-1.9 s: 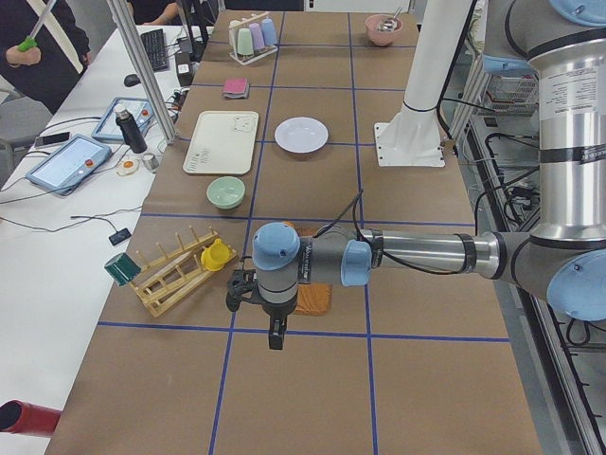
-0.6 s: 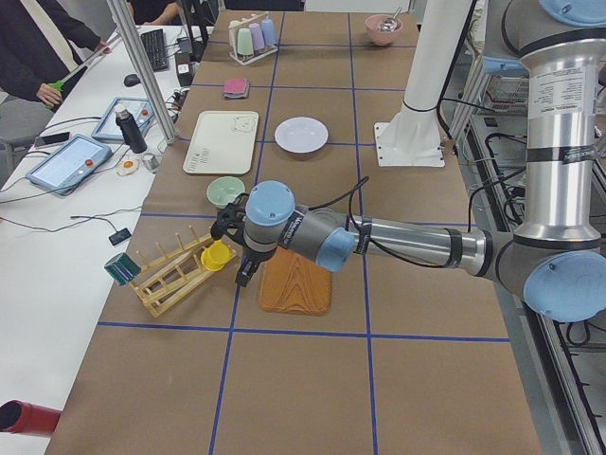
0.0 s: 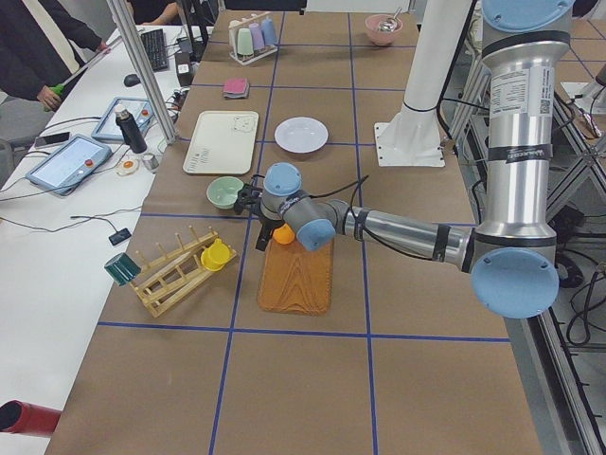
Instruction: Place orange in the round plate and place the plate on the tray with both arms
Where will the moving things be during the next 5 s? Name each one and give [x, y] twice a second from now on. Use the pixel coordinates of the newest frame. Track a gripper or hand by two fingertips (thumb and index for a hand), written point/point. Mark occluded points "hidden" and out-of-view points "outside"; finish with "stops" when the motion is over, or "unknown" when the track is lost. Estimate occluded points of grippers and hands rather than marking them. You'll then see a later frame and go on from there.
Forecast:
orange: [284, 234] [284, 234] [284, 224] [283, 206] [284, 185] [293, 155] [301, 131] [303, 133] hidden hidden [304, 134]
robot's left gripper: [263, 246]/[274, 222] [274, 240]/[283, 218] [279, 244]/[288, 224] [281, 238]/[288, 221] [281, 189]/[285, 173] [295, 147]/[297, 134] [302, 140]/[303, 128] [303, 138]/[304, 123] [282, 146]/[287, 130] [250, 197]/[264, 180] [239, 270]/[257, 244]
robot's right gripper: [302, 17]/[301, 9] [303, 17]/[301, 9] [303, 17]/[302, 9] [303, 17]/[301, 9] [300, 17]/[300, 10] [296, 24]/[298, 19] [293, 30]/[295, 26] [291, 34]/[295, 31] [292, 41]/[298, 42] [297, 55]/[306, 59] [308, 67]/[318, 73]

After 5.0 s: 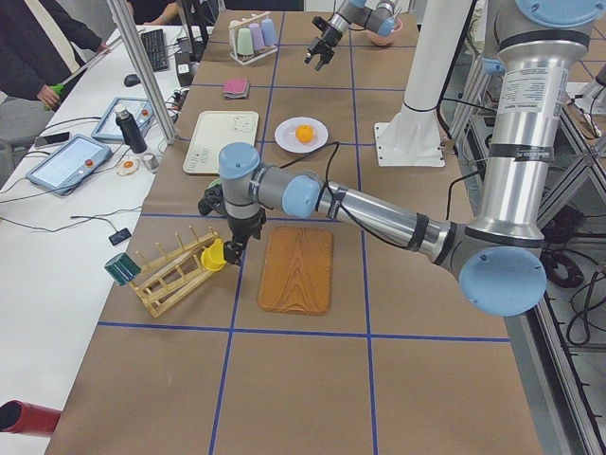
orange: [304, 134] [304, 134] [304, 134] [304, 134] [303, 134] [299, 134] [292, 133] [267, 108] [244, 119] [221, 129] [216, 134]
round white plate: [301, 135] [301, 135] [301, 135] [301, 135] [300, 135] [297, 135] [292, 134] [271, 108] [248, 119] [226, 130] [221, 136]
green-handled metal stick: [93, 59] [93, 59] [93, 59] [93, 59] [93, 59] [92, 58] [91, 58] [83, 45] [66, 37] [49, 29] [38, 28]
hand on the left: [56, 93]/[61, 100] [56, 93]/[61, 100] [56, 93]/[61, 100] [56, 93]/[61, 100] [55, 93]/[60, 100] [55, 93]/[59, 100] [54, 93]/[59, 100] [50, 80]/[59, 87] [47, 76]/[55, 84] [44, 73]/[51, 80] [42, 75]/[50, 81]
hand on the right: [105, 45]/[105, 53] [105, 45]/[105, 53] [105, 45]/[105, 53] [105, 45]/[105, 53] [105, 45]/[105, 53] [104, 45]/[104, 52] [103, 44]/[103, 50] [101, 28]/[103, 35] outside outside outside
robot's left gripper: [238, 265]/[256, 241] [242, 286]/[258, 257] [245, 289]/[261, 260] [247, 292]/[263, 262] [250, 295]/[265, 265] [254, 299]/[269, 269] [257, 302]/[271, 272] [259, 305]/[272, 274] [260, 307]/[272, 275] stops
robot's right gripper: [307, 65]/[317, 72] [318, 88]/[327, 95] [317, 107]/[326, 114] [314, 117]/[323, 123] [311, 124]/[318, 129] [309, 128]/[317, 132] [307, 125]/[308, 126] [286, 101]/[287, 102] [252, 102]/[253, 103] [237, 122]/[238, 123] [240, 128]/[248, 132]

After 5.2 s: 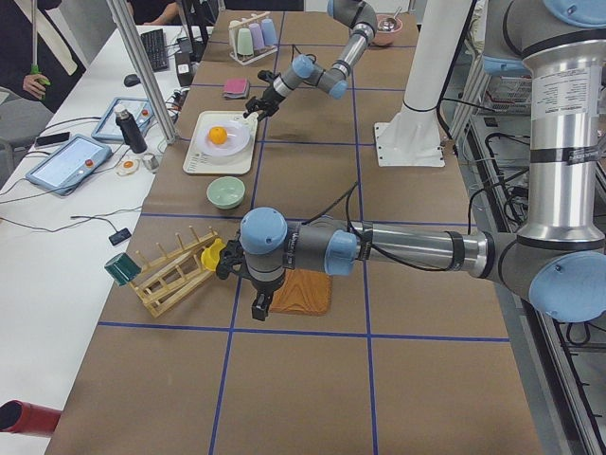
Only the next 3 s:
green-handled metal stick: [34, 28] [31, 29] [28, 30] [25, 30] [22, 28] [19, 19] [16, 11]
hand on the left: [42, 77]/[49, 83] [40, 76]/[48, 83] [38, 75]/[46, 83] [37, 74]/[44, 82] [34, 71]/[42, 79] [31, 56]/[38, 65] [27, 42]/[35, 51]
robot's left gripper: [264, 313]/[276, 281] [273, 318]/[283, 285] [284, 316]/[293, 283] [289, 316]/[298, 283] stops
robot's right gripper: [246, 118]/[257, 121] [247, 75]/[259, 70] [258, 34]/[262, 25] [289, 8]/outside [308, 3]/outside stops

